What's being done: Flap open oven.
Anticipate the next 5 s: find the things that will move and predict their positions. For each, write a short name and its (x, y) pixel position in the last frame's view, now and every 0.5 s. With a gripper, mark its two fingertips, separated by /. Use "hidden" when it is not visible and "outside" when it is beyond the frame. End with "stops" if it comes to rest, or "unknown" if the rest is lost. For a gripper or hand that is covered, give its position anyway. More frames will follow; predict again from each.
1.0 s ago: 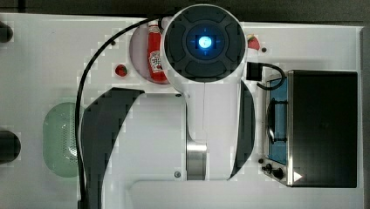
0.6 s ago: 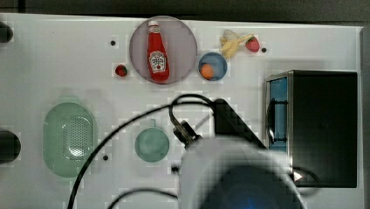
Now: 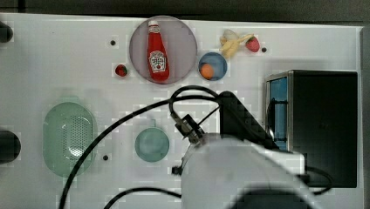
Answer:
blue oven door with black handle: (277, 120) (277, 120) (277, 120) (277, 120) (277, 120) (277, 120) (277, 120) (277, 120) (270, 120) (258, 119) (249, 119)
gripper: (212, 153)/(197, 135) (217, 153)/(206, 143) (249, 147)/(237, 142) (280, 140)/(269, 135) (287, 129)/(277, 126) (285, 127)/(276, 125) (287, 122)/(278, 120) (290, 123)/(280, 123) (274, 123)/(264, 122) (257, 119)/(248, 119) (230, 120)/(224, 120)

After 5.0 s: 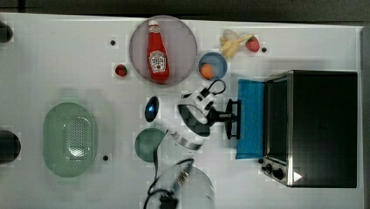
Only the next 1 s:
gripper: (232, 119)/(226, 120) (225, 124)/(219, 124) (225, 124)/(218, 123)

